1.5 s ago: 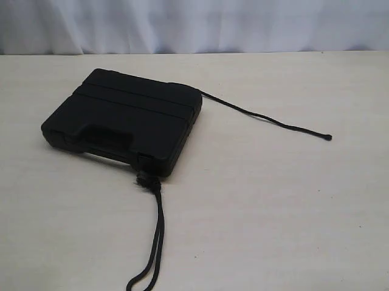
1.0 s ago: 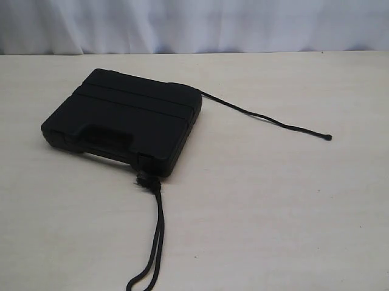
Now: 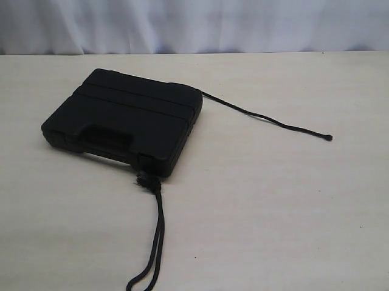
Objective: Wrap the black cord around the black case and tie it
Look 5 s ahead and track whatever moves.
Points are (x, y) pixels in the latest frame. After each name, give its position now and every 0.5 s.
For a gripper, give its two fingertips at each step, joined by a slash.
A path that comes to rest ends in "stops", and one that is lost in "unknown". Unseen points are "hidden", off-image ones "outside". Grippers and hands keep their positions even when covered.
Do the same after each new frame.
black plastic case: (124, 120) (124, 120) (124, 120) (124, 120) (124, 119) (126, 117) (127, 115) (128, 115) (126, 112) stops
robot's left gripper: outside outside (36, 22)/(36, 23) (123, 113)/(121, 129) (114, 162)/(104, 180) (116, 149)/(106, 167) (126, 138)/(117, 155) (130, 148)/(127, 157) (124, 120)/(119, 132) stops
robot's right gripper: outside outside outside outside outside outside outside outside outside (299, 9)/(302, 8) (237, 48)/(248, 21)

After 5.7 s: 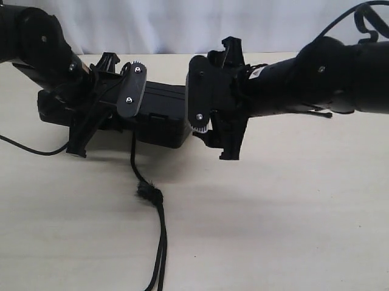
black plastic case: (123, 110) (123, 108) (123, 105) (122, 103) (124, 96) (125, 93) (125, 93) (125, 93) (125, 93) (127, 89) (143, 79)
black cord: (187, 161) (186, 160) (186, 159) (185, 158) (187, 159) (188, 159) (188, 159) (188, 159) (188, 159) (196, 156) (189, 140)
robot's left gripper: (124, 118)/(120, 130) (125, 115)/(121, 127) (125, 114)/(121, 127) (127, 109)/(124, 122) (107, 39)/(106, 77) (139, 154)/(119, 181) (159, 172)/(141, 194) (161, 188)/(142, 209) (168, 189)/(155, 203) (160, 192)/(158, 196) (109, 170)/(111, 173)
robot's right gripper: (195, 132)/(198, 81) (193, 151)/(188, 103) (175, 146)/(175, 99) (163, 133)/(167, 99) (163, 126)/(171, 93) (165, 122)/(175, 89) (165, 122)/(175, 89) (165, 122)/(176, 89) (165, 122)/(176, 89) (166, 122)/(176, 90) (181, 103)/(197, 73)

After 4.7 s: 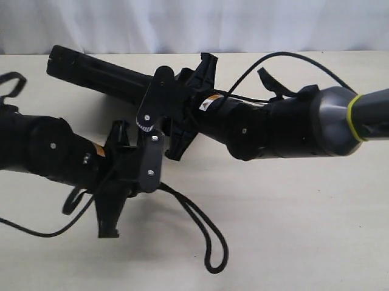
black plastic case: (129, 86) (153, 75) (157, 72) (172, 70) (172, 70) (172, 70) (171, 73) (167, 83) (166, 87) stops
black cord: (201, 153) (181, 132) (167, 109) (162, 97) (173, 93) (179, 93) (187, 91) (197, 89) (203, 89) (207, 89) (211, 90)
robot's left gripper: (144, 182)/(144, 186) (96, 169)/(98, 171) (61, 140)/(64, 140) (48, 120)/(52, 120) (75, 110)/(79, 109) (91, 112)/(94, 112) (113, 101)/(116, 101) (138, 92)/(141, 93) stops
robot's right gripper: (164, 115)/(177, 83) (182, 102)/(198, 73) (182, 100)/(200, 72) (181, 90)/(206, 67) (180, 91)/(205, 68) (180, 90)/(205, 68) (180, 90)/(205, 68) (177, 99)/(200, 74) (173, 54)/(222, 24) (203, 38)/(238, 39) (210, 67)/(235, 62)

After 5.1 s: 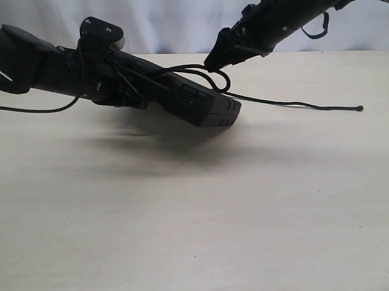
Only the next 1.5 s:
black plastic case: (168, 89) (168, 89) (168, 89) (170, 98)
robot's left gripper: (138, 93)/(141, 94) (138, 93)/(141, 94) (138, 93)/(141, 94) (125, 65)/(143, 86)
robot's right gripper: (206, 68)/(229, 62) (210, 84)/(228, 76) (206, 84)/(207, 83) (199, 39)/(201, 38)

